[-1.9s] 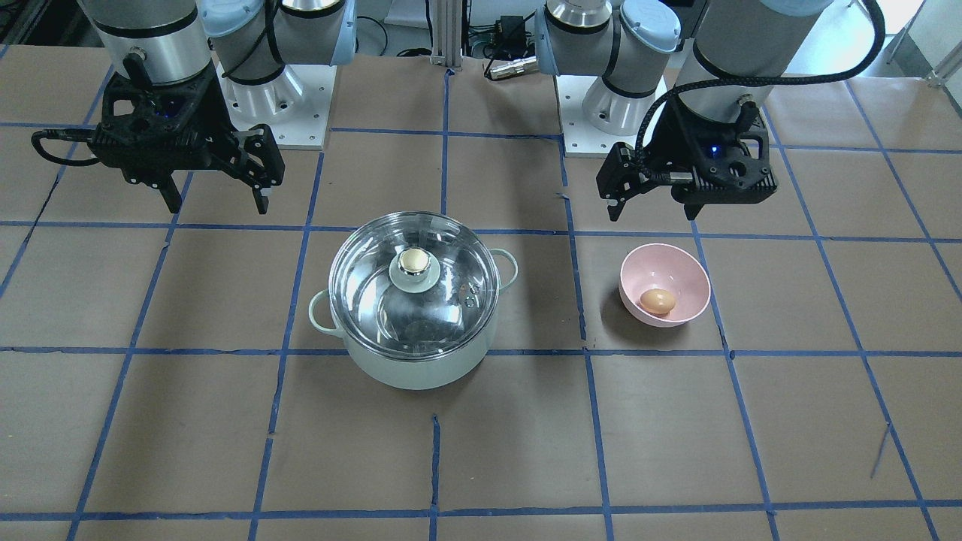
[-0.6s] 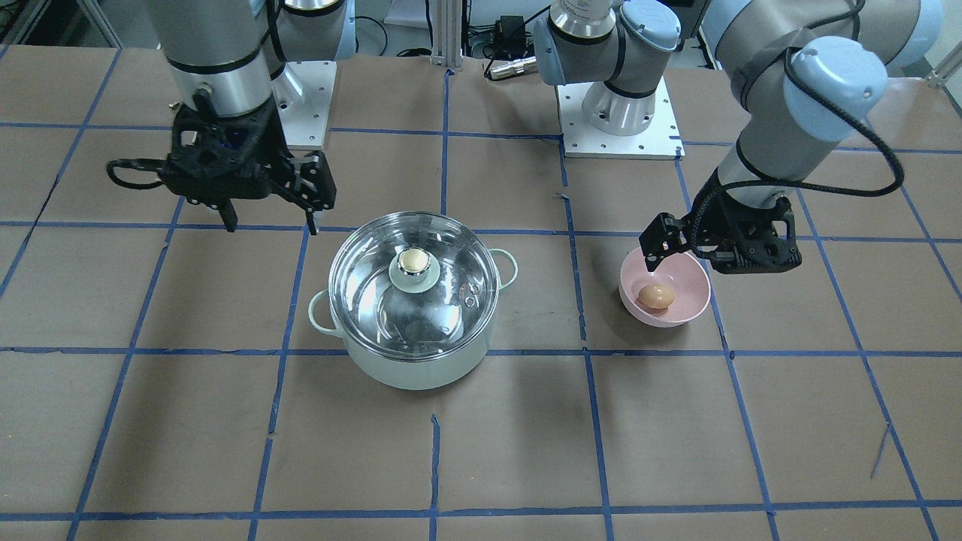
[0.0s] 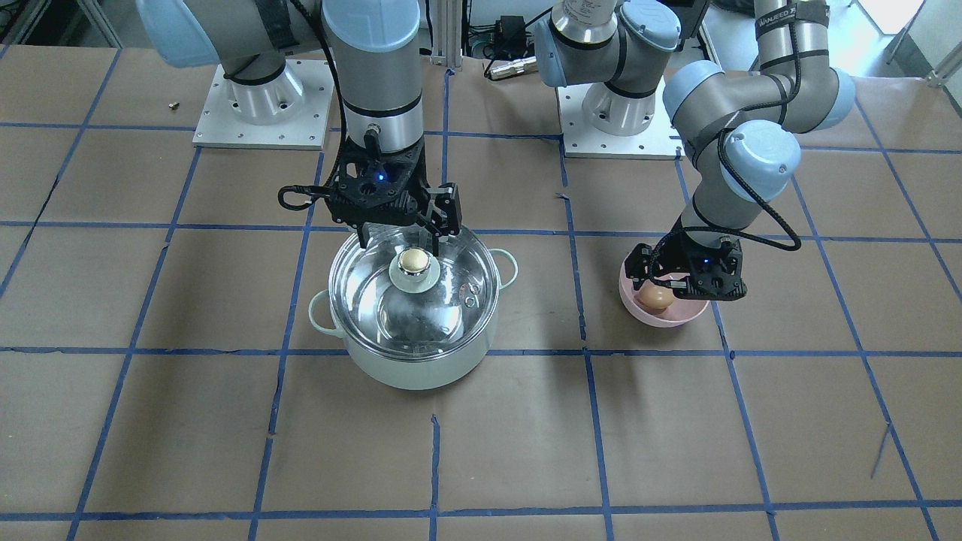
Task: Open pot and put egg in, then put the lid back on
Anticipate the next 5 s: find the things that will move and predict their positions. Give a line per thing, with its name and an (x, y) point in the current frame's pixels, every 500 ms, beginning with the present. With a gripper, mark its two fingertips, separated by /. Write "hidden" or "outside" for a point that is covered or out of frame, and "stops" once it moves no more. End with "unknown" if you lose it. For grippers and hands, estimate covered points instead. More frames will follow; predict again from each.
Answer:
glass pot lid with knob: (413, 283) (413, 283) (413, 283) (413, 283) (381, 277) (301, 264) (251, 253) (211, 244) (171, 235) stops
brown egg: (655, 296) (655, 296) (657, 296) (659, 296) (660, 296) (660, 296) (648, 290) (633, 282) (617, 274) (555, 287) (492, 302)
robot's left gripper: (690, 287)/(637, 286) (684, 288)/(635, 288) (677, 293)/(629, 293) (676, 294)/(629, 293) (674, 295)/(630, 294) (668, 296)/(636, 296) (669, 296)/(637, 296) (693, 269)/(655, 268) (620, 274)/(580, 276) (474, 290)/(433, 292) (445, 296)/(406, 296)
robot's right gripper: (436, 255)/(371, 247) (456, 268)/(395, 258) (455, 269)/(394, 265) (444, 272)/(391, 270) (419, 278)/(384, 277) (335, 260)/(296, 258) (232, 232)/(189, 233) (198, 224)/(153, 224) (183, 220)/(136, 221) stops

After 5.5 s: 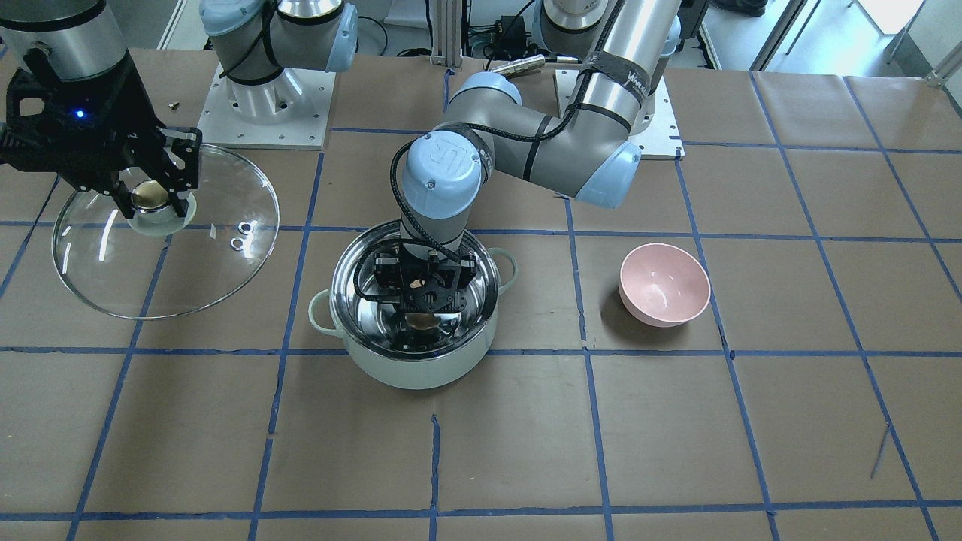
glass pot lid with knob: (165, 231) (169, 230) (173, 229) (226, 237) (328, 255) (428, 272) (425, 275) (421, 278) (418, 280) stops
brown egg: (422, 317) (424, 311) (425, 305) (427, 301) (429, 300) (431, 299) (433, 298) (434, 298) (442, 295) (457, 289) (463, 287)
robot's left gripper: (439, 293)/(402, 293) (441, 292)/(404, 292) (443, 289)/(397, 288) (508, 241)/(444, 241) (628, 195)/(559, 197) (660, 190)/(588, 192) (661, 195)/(589, 194) stops
robot's right gripper: (180, 215)/(133, 216) (183, 214)/(137, 215) (185, 212)/(138, 213) (210, 210)/(165, 209) (331, 225)/(291, 223) (447, 256)/(412, 253) (442, 262)/(409, 260) (438, 266)/(404, 265) (432, 270)/(398, 270) stops

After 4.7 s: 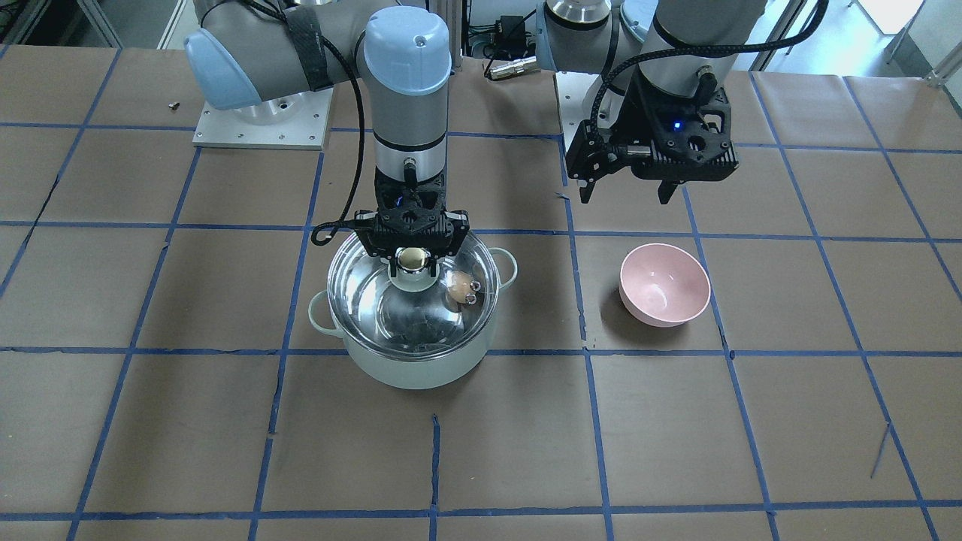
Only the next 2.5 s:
robot's right gripper: (429, 275)/(395, 275) (428, 274)/(394, 273) (434, 272)/(386, 271) (399, 267)/(329, 265) (287, 206)/(208, 202) (274, 192)/(195, 188)

